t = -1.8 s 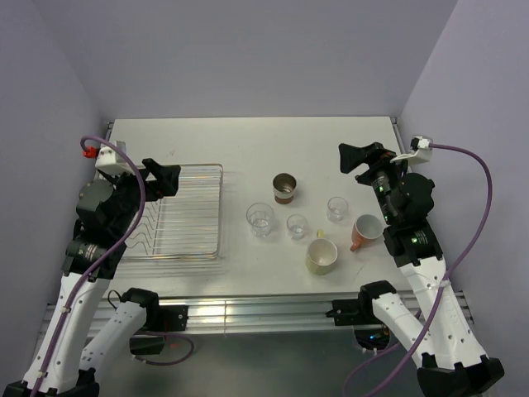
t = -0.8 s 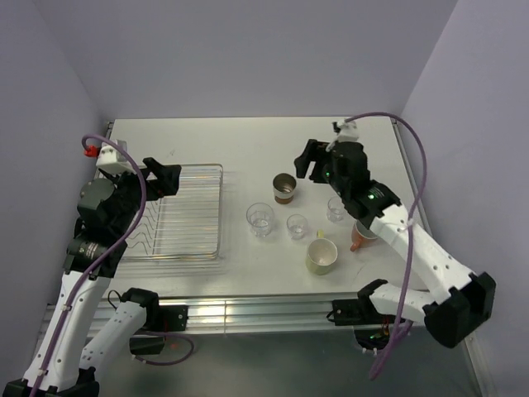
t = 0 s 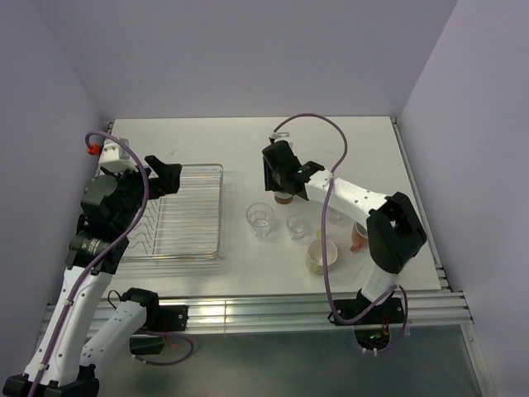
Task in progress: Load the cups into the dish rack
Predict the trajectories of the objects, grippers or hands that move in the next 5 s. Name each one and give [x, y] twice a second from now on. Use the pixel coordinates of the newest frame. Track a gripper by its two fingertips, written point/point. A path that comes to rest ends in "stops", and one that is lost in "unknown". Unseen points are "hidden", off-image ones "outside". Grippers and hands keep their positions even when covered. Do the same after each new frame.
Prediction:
white metal cup with brown band: [284, 188] [284, 188] [284, 182] [268, 162] [240, 148] [229, 151] [228, 150] [229, 150] [223, 149] [192, 151] [171, 166]
robot's left gripper: [149, 168]/[178, 164] [149, 169]/[179, 164] [149, 169]/[179, 164] [172, 157]/[196, 152] [208, 146]/[214, 141] [216, 146]/[220, 144] [222, 154]/[226, 151] [222, 154]/[226, 151] [214, 151]/[222, 148] [168, 151]/[189, 143] [156, 173]/[179, 168]
robot's right gripper: [268, 183]/[278, 182] [271, 187]/[278, 186] [276, 186]/[276, 186] [270, 148]/[270, 148] [240, 144]/[240, 144] [232, 141]/[232, 141] [233, 141]/[233, 141] [234, 139]/[237, 141] [244, 135]/[253, 139] [273, 138]/[287, 143] [277, 151]/[292, 154]

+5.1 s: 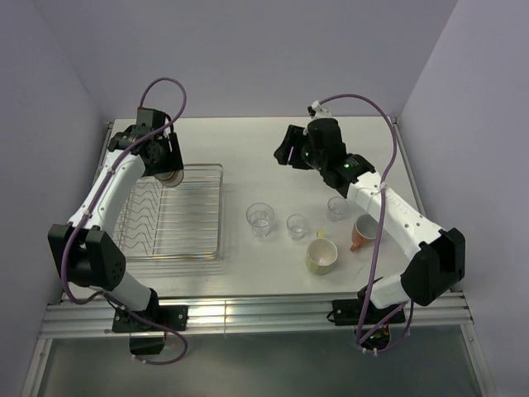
white metal cup with brown band: [169, 172] [169, 180] [169, 183] stops
robot's left gripper: [154, 174]/[177, 169] [156, 180]/[179, 177] [157, 185]/[180, 182] [157, 186]/[179, 183] [158, 187]/[180, 184] [156, 186]/[179, 183] [154, 183]/[179, 180] [148, 165]/[174, 160] [148, 143]/[176, 136] [150, 147]/[178, 140] [151, 151]/[178, 144]
robot's right gripper: [276, 153]/[292, 156] [274, 155]/[290, 158] [272, 158]/[288, 159] [272, 159]/[287, 161] [271, 159]/[287, 161] [271, 160]/[287, 162] [270, 161]/[286, 163] [269, 163]/[286, 164] [246, 197]/[261, 193] [242, 219]/[253, 215] [249, 223]/[251, 222]

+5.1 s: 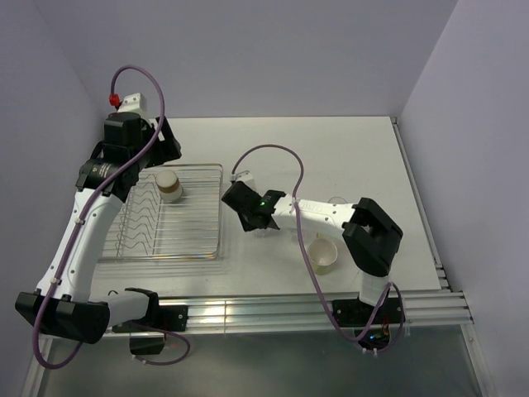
large clear glass: [260, 219] [261, 189] [249, 143] [229, 138] [227, 136] [227, 137] [226, 138] [208, 142] [186, 166] [190, 171] [191, 178]
robot's left gripper: [151, 152]/[178, 145] [166, 149]/[191, 142] [203, 140]/[211, 135] [214, 137]/[218, 135] [219, 138]/[221, 137] [220, 140]/[222, 138] [218, 144]/[224, 141] [181, 146]/[199, 141] [171, 170]/[192, 165] [181, 171]/[202, 168] [182, 177]/[203, 176]
robot's right gripper: [251, 222]/[251, 222] [253, 185]/[253, 185] [244, 137]/[244, 137] [229, 131]/[229, 131] [232, 127]/[232, 127] [231, 128]/[231, 128] [241, 132]/[246, 136] [269, 138]/[281, 144] [271, 148]/[285, 153] [270, 150]/[284, 154] [267, 153]/[281, 157]

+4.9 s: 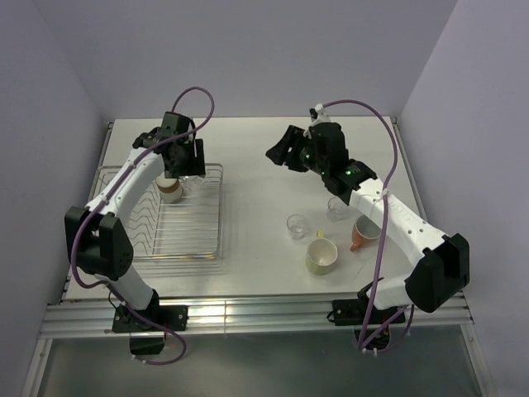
large clear glass: [191, 177] [193, 182] [193, 184] stops
robot's left gripper: [181, 176]/[202, 175] [182, 181]/[203, 179] [182, 182]/[203, 181] [181, 183]/[202, 182] [182, 183]/[202, 182] [182, 184]/[203, 183] [182, 184]/[203, 184] [181, 188]/[202, 188] [182, 188]/[203, 187] [179, 186]/[205, 186] [179, 183]/[204, 182]

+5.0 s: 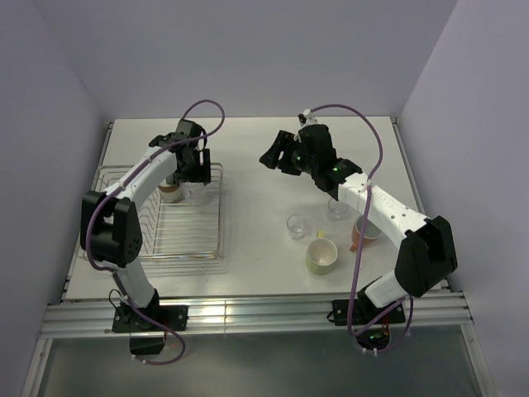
small clear glass: [297, 227] [297, 227] [297, 227] [297, 227] [297, 227] [278, 200] [236, 153] [224, 147] [219, 148] [216, 148] [213, 149]
robot's left gripper: [179, 184]/[204, 184] [176, 171]/[202, 170] [177, 166]/[203, 164] [179, 167]/[204, 166] [179, 168]/[204, 167] [170, 171]/[191, 163] [202, 159]/[208, 155] [210, 155]/[215, 150] stops
robot's right gripper: [261, 159]/[276, 163] [265, 164]/[281, 168] [267, 203]/[283, 203] [280, 221]/[292, 221] [286, 226]/[290, 225] [273, 202]/[274, 202] [235, 145]/[236, 145] [224, 138]/[224, 139] [220, 138]/[220, 139] [215, 141]/[216, 141] [215, 140]/[220, 145]

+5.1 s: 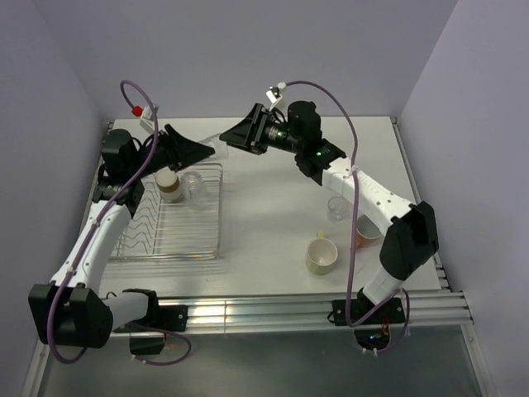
small clear glass: [212, 149] [158, 149] hidden [111, 189] [113, 192] [115, 195] [115, 195] [115, 195] [115, 195] hidden hidden
robot's left gripper: [207, 153]/[213, 149] [146, 157]/[161, 148] [106, 189]/[119, 176] [104, 199]/[117, 186] [104, 200]/[117, 187] [107, 203]/[119, 191] [104, 204]/[120, 187] [104, 203]/[120, 186] [102, 185]/[119, 167] [160, 159]/[182, 149] [178, 169]/[198, 164]
robot's right gripper: [221, 136]/[228, 141] [263, 131]/[273, 135] [270, 153]/[283, 155] [272, 152]/[284, 155] [272, 152]/[284, 154] [272, 152]/[284, 154] [273, 153]/[284, 155] [273, 153]/[284, 155] [274, 153]/[286, 156] [302, 166]/[316, 169] [326, 195]/[339, 198]

